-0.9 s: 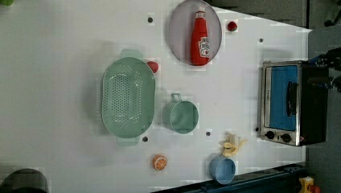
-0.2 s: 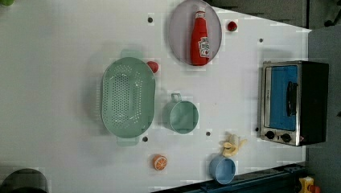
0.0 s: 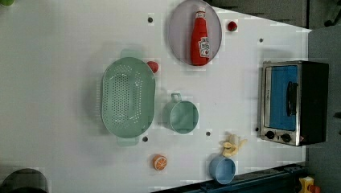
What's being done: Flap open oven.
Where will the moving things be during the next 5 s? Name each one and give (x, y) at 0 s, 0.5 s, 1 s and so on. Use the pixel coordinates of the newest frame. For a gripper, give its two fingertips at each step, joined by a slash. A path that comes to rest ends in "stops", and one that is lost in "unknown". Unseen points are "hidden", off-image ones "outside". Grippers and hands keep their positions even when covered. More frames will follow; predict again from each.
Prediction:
blue oven door with black handle: (282, 98) (282, 98) (282, 98) (282, 98) (282, 98) (282, 98) (282, 98) (282, 98) (278, 98) (269, 97) (259, 97)
robot gripper: (335, 116)/(337, 114) (321, 123)/(319, 119) (320, 119)/(318, 116) (320, 111)/(320, 109) (309, 107)/(309, 106) (296, 105)/(296, 103) (294, 102)/(294, 100) (291, 102)/(291, 100) (279, 101)/(279, 98) (265, 100)/(265, 98) (251, 100)/(251, 97)

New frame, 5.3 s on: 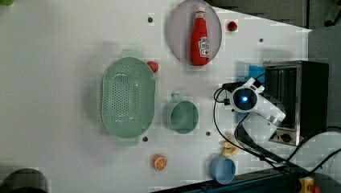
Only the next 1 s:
robot gripper: (242, 100)/(242, 97) (257, 96)/(258, 92) (272, 92)/(273, 87)

